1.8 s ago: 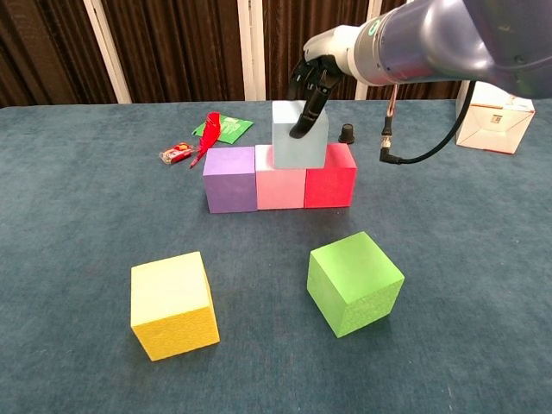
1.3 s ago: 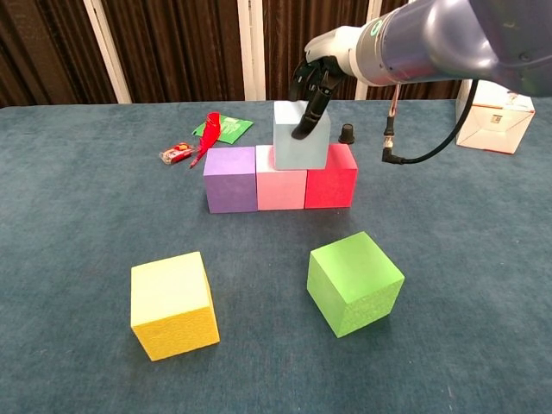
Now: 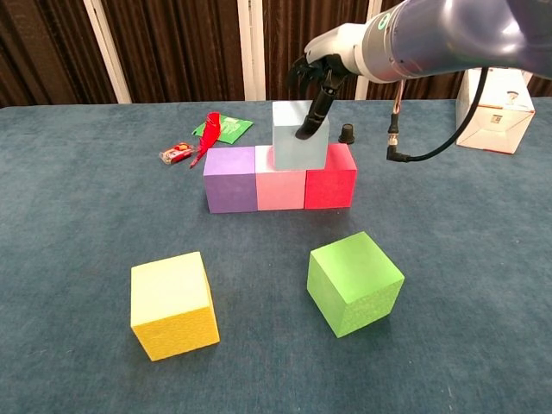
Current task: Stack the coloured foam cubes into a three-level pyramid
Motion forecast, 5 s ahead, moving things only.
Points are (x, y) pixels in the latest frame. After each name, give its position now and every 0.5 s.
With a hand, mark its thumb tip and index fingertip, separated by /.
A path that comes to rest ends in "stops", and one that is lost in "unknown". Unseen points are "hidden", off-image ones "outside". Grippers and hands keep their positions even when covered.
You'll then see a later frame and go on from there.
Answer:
yellow foam cube: (173, 305) (173, 305) (173, 305) (173, 305) (173, 305) (173, 305) (173, 305) (173, 305) (173, 305) (180, 303) (175, 287)
left robot hand: outside outside outside outside outside (25, 203)/(136, 127) (81, 267)/(196, 198) (113, 293)/(223, 228) (132, 310)/(235, 255) (145, 309)/(229, 271) (142, 291)/(213, 264)
right robot hand: (298, 136)/(289, 87) (377, 96)/(352, 29) (509, 87)/(483, 2) outside outside outside outside outside outside outside outside

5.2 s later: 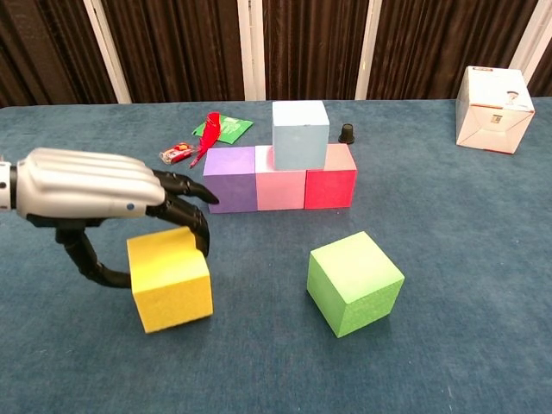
yellow foam cube: (170, 279) (105, 230) (22, 172) (12, 146) (29, 159) (49, 176) (62, 184) (68, 188) stops
left robot hand: (138, 282)/(205, 257) (70, 235)/(140, 202) (4, 177)/(43, 139) (0, 148)/(8, 117) (20, 164)/(30, 129) (45, 180)/(57, 146) (47, 188)/(68, 138) (27, 168)/(64, 106) (3, 165)/(44, 98) (8, 182)/(51, 116) (25, 173)/(74, 118)

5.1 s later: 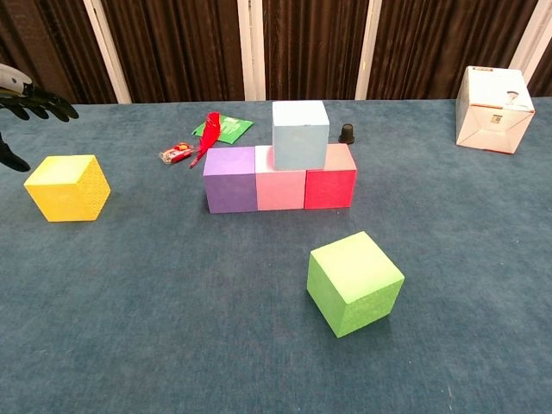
yellow foam cube: (68, 188) (68, 188) (68, 188) (68, 188) (68, 188) (68, 188) (68, 188) (70, 186) (68, 179) (59, 122) (112, 90)
left robot hand: (28, 169)/(78, 117) (26, 178)/(76, 132) (37, 180)/(79, 142) (40, 186)/(82, 152) (46, 188)/(86, 154) (56, 190)/(91, 159) (58, 190)/(92, 159) (59, 188)/(92, 159) (60, 181)/(89, 151) (47, 124)/(74, 89) (104, 88)/(131, 54)

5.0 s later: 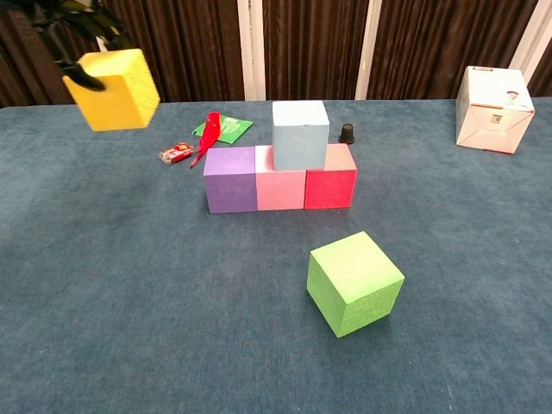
yellow foam cube: (112, 90) (174, 99) (196, 114) (216, 121) (226, 125) (230, 128) (233, 131) (237, 134) (239, 134) (241, 136) (245, 135)
left robot hand: (104, 88)/(131, 54) (169, 95)/(189, 63) (192, 112)/(211, 80) (214, 120)/(232, 88) (226, 124)/(241, 91) (232, 127)/(245, 94) (235, 130)/(248, 98) (240, 133)/(252, 101) (242, 134)/(254, 101) stops

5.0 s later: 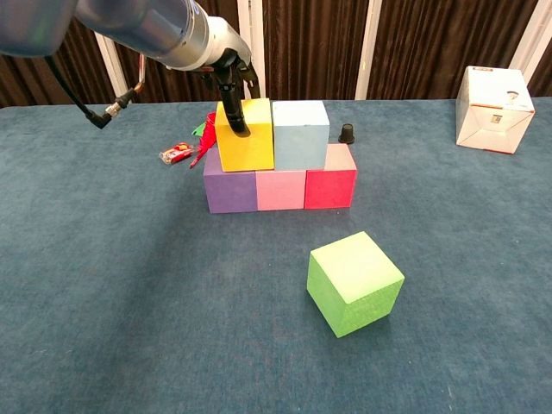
left robot hand: (245, 133)/(258, 101) (247, 137)/(259, 104) (247, 135)/(260, 103) (244, 134)/(260, 102) (239, 135)/(257, 85) outside outside outside outside outside outside
right robot hand: outside outside outside outside outside outside outside outside (526, 271)/(457, 174) (463, 294)/(387, 201) (408, 293)/(338, 204)

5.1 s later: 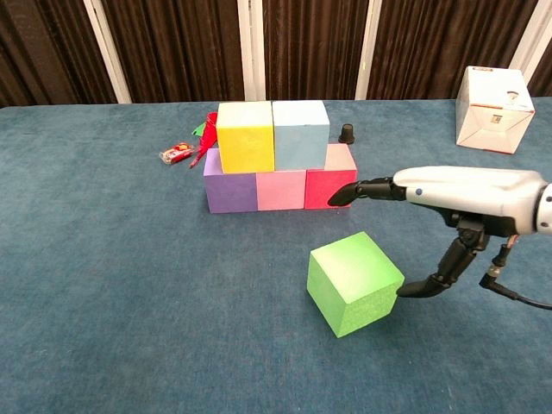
green foam cube: (354, 283) (354, 283) (353, 283) (355, 277) (388, 228) (489, 72) (330, 19) (288, 64) (294, 69) (275, 70) (264, 77)
right robot hand: (398, 292)/(329, 204) (384, 300)/(323, 229) (373, 304)/(321, 247) (371, 296)/(326, 242) (406, 245)/(359, 189) (506, 79)/(463, 26) (337, 6)/(315, 0) (288, 58)/(268, 28) (292, 66)/(281, 34) (273, 68)/(264, 35) (262, 75)/(254, 42)

